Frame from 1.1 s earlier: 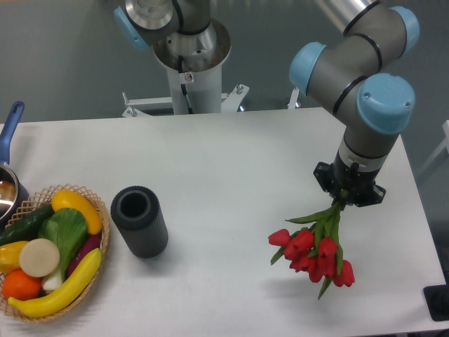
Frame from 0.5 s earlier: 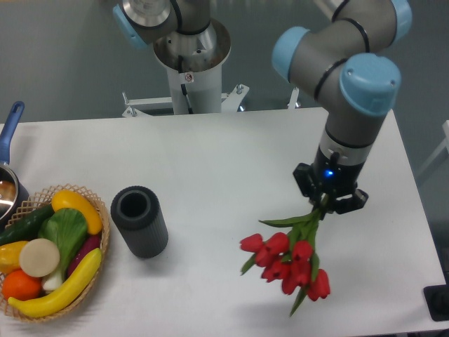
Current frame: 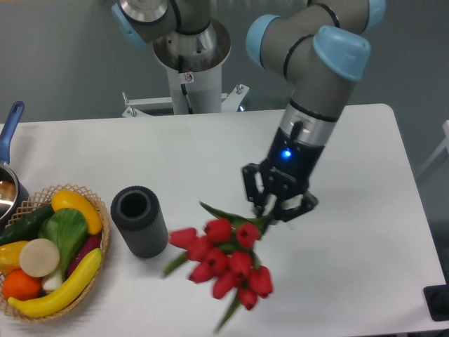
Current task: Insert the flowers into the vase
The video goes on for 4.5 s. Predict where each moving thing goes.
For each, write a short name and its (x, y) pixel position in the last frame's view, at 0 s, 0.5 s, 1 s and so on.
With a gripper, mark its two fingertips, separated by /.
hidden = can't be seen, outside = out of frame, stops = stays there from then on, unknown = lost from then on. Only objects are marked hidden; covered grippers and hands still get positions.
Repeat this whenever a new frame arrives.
red tulip bouquet: (226, 256) (160, 196) (95, 137) (95, 156) (95, 175) (99, 188) (105, 198) (109, 201) stops
gripper: (258, 228)/(258, 228) (170, 195)/(170, 195) (118, 167)/(118, 167) (108, 188)/(108, 188) (115, 195)/(114, 194) (121, 202)/(118, 197) (131, 214)/(120, 194) (150, 218)/(126, 181) (247, 209)/(210, 179) (368, 193)/(321, 180)

